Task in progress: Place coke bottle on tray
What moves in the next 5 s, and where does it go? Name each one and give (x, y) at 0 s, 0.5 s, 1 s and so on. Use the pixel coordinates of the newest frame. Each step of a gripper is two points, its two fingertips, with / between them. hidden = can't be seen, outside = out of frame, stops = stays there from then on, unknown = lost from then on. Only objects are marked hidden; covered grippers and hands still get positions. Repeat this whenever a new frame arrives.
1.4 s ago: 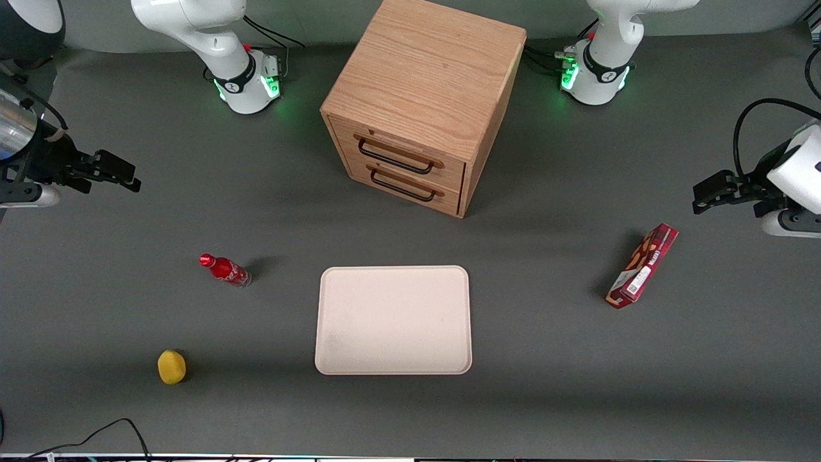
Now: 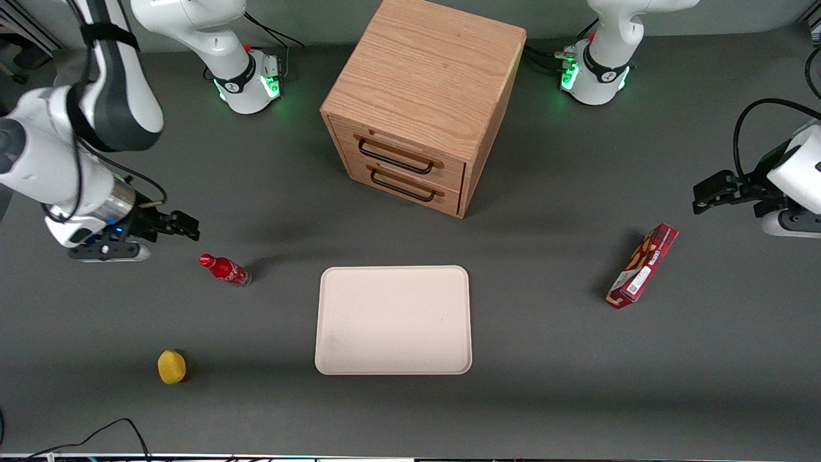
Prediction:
red coke bottle: (226, 269) (226, 269) (226, 269) (229, 271) (234, 272) (238, 273) (272, 298) (308, 325) (331, 344) stops
left gripper: (199, 236)/(198, 225) (206, 249)/(207, 236) (214, 261)/(217, 247) (219, 265)/(222, 252) (224, 267)/(226, 255) (229, 268)/(230, 258) (268, 293)/(270, 282) (310, 321)/(314, 309) (337, 340)/(342, 327) (336, 343)/(341, 328) (276, 299)/(280, 285)

